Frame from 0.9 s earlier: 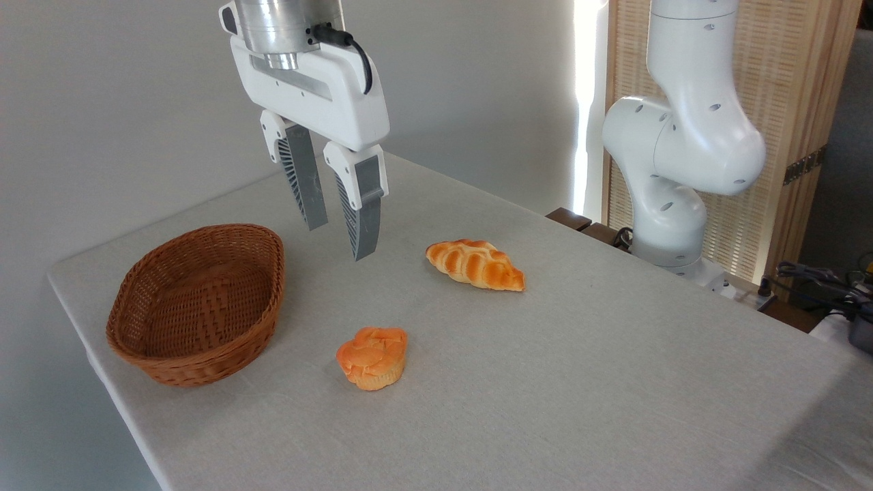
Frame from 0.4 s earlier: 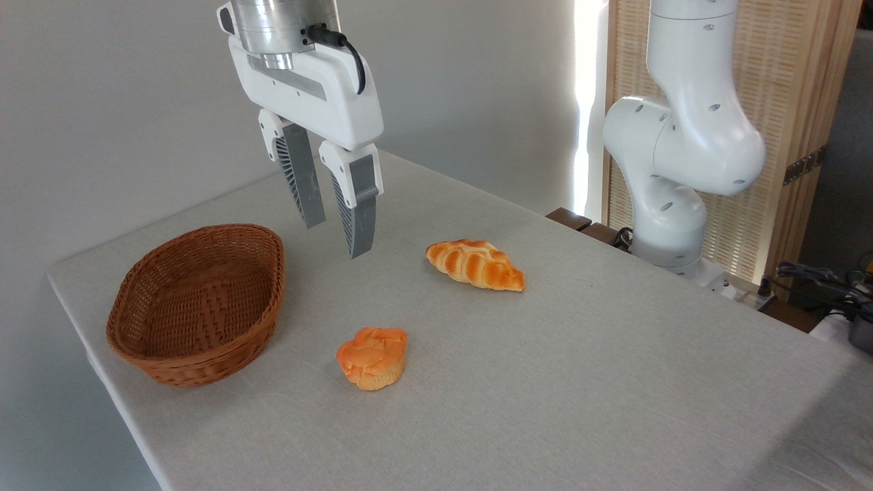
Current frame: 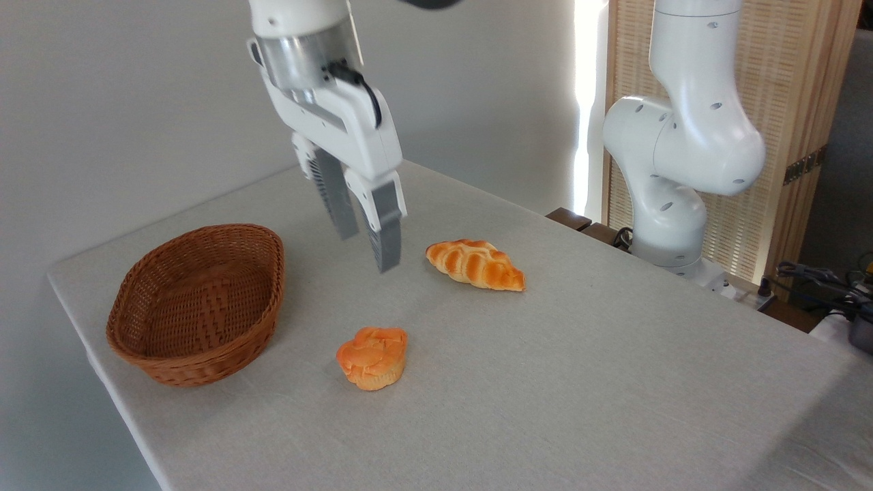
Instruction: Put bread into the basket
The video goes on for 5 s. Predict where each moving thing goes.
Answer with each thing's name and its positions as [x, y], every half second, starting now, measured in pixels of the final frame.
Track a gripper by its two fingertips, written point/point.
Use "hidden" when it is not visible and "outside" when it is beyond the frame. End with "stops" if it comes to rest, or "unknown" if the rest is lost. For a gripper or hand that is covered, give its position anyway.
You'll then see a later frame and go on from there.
orange muffin bread: [372, 357] [372, 357] [371, 358] [328, 325] [234, 297] [192, 305] [193, 317] [195, 326] [196, 334] stops
white gripper with gray fingers: [349, 236]/[389, 269] [359, 314]/[386, 353] [368, 338]/[384, 366] [328, 310]/[338, 331] [231, 282]/[246, 301] [186, 290]/[205, 312] [213, 282]/[238, 307] [256, 258]/[292, 285] [298, 233]/[345, 264] [311, 228]/[360, 259] [326, 230]/[377, 263]

